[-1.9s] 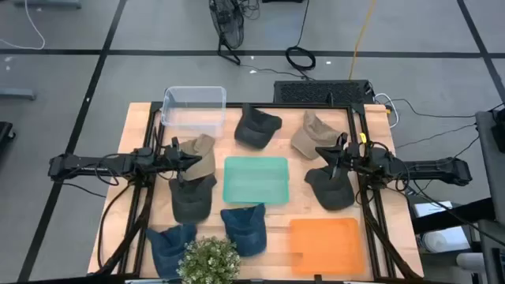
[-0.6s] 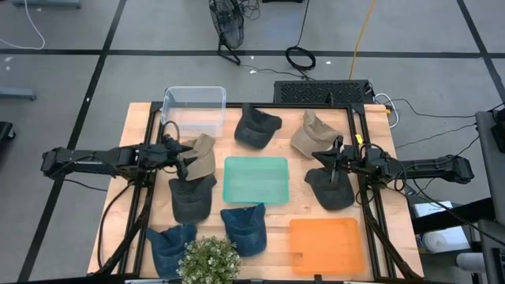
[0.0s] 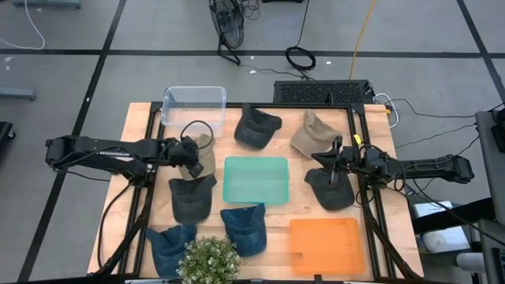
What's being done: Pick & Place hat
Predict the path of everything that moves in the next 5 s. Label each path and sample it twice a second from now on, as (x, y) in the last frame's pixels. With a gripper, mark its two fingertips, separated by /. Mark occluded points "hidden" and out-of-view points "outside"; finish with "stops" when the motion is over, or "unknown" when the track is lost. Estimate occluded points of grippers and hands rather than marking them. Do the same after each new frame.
tan cap: (197, 156) (197, 156) (199, 157) (201, 157) (202, 153) (203, 143) (203, 133) (197, 113) (189, 90) (192, 87) (194, 90)
robot's left gripper: (193, 155)/(199, 160) (186, 151)/(193, 161) (188, 156)/(195, 166) (194, 155)/(197, 164) (196, 162)/(196, 163) (197, 161)/(197, 161) (202, 149)/(202, 149) (186, 103)/(187, 103) (187, 94)/(187, 95) (194, 91)/(194, 91) (193, 97)/(194, 98)

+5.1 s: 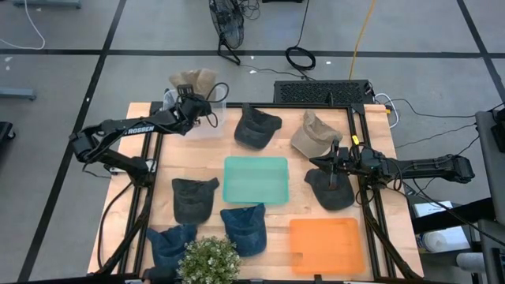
tan cap: (193, 91) (194, 95) (194, 103) stops
robot's left gripper: (192, 96)/(192, 98) (190, 95)/(192, 99) (185, 93)/(188, 102) (184, 93)/(189, 101) (200, 105)/(203, 110) (201, 102)/(204, 107) (202, 132)/(204, 140) (189, 132)/(191, 139) (177, 120)/(180, 127) (180, 133)/(183, 140) (209, 139)/(211, 146)

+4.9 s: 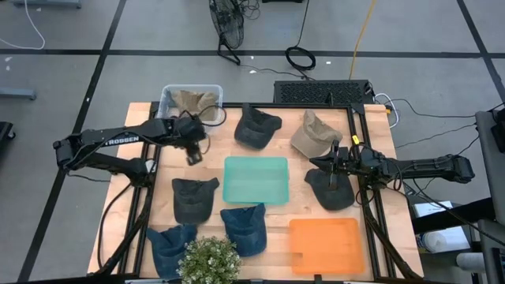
robot's left gripper: (198, 141)/(200, 148) (226, 122)/(228, 130) (221, 117)/(223, 124) (218, 114)/(222, 121) (230, 118)/(231, 128) (214, 116)/(215, 125) (209, 121)/(210, 130) (211, 124)/(211, 133) stops
robot's right gripper: (309, 162)/(309, 162) (309, 162)/(309, 162) (309, 160)/(309, 160) (312, 151)/(312, 151) (305, 136)/(309, 131) (310, 135)/(315, 131) (308, 138)/(313, 133) (275, 123)/(279, 118) (256, 122)/(260, 116) (250, 127)/(254, 122) (251, 130)/(255, 125)

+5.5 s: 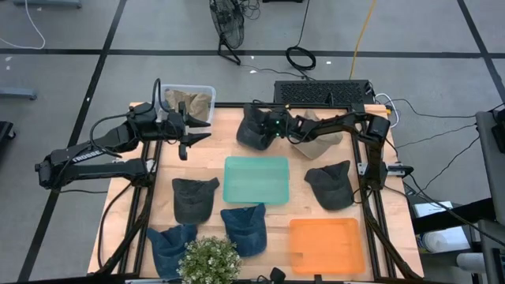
dark gray cap: (257, 129) (257, 129) (257, 129) (260, 125) (275, 152) (293, 188) (310, 225) (317, 245) (322, 254) (325, 253) (321, 245)
robot's left gripper: (211, 125)/(211, 134) (211, 125)/(211, 134) (211, 126)/(211, 135) (211, 126)/(211, 135) (210, 125)/(211, 134) (210, 126)/(211, 135) (210, 127)/(211, 136) (210, 123)/(211, 132) (208, 114)/(210, 124) stops
robot's right gripper: (255, 128)/(258, 124) (252, 131)/(257, 125) (254, 129)/(255, 128) (255, 126)/(255, 126) (275, 138)/(275, 138) (293, 182)/(293, 182) (309, 227)/(309, 227) (317, 254)/(317, 254) (318, 259)/(318, 259) (322, 256)/(322, 256) (325, 252)/(325, 251)

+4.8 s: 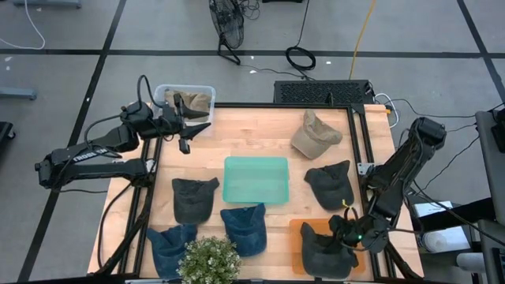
dark gray cap: (327, 252) (312, 234) (281, 191) (263, 179) (260, 179) (256, 179) stops
robot's left gripper: (210, 114)/(211, 124) (210, 116)/(211, 125) (210, 116)/(211, 125) (210, 116)/(212, 126) (210, 117)/(212, 126) (211, 117)/(212, 127) (211, 118)/(212, 127) (211, 118)/(212, 127) (214, 118)/(215, 127) (219, 118)/(221, 126) (219, 118)/(221, 126)
robot's right gripper: (324, 252)/(324, 252) (315, 234)/(315, 234) (281, 191)/(281, 191) (261, 180)/(261, 180) (256, 180)/(256, 180) (256, 181)/(256, 179) (257, 183)/(255, 177) (252, 178)/(251, 171) (254, 186)/(254, 181) (254, 182)/(254, 176) (256, 181)/(256, 176)

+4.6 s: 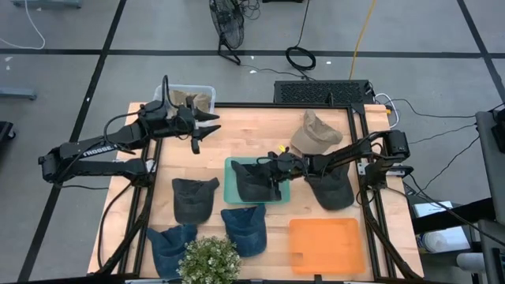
robot's left gripper: (219, 118)/(221, 126) (219, 118)/(221, 127) (221, 124)/(221, 133) (221, 123)/(221, 132) (216, 131)/(215, 140) (209, 131)/(208, 140) (212, 143)/(212, 152) (211, 165)/(210, 173) (198, 183)/(198, 191) (187, 213)/(186, 221) (168, 250)/(169, 259)
robot's right gripper: (255, 182)/(255, 177) (256, 177)/(256, 171) (292, 179)/(293, 170) (307, 141)/(315, 133) (310, 136)/(318, 130) (309, 137)/(316, 131) (302, 148)/(306, 141) (292, 170)/(293, 161) (286, 180)/(286, 170) stops

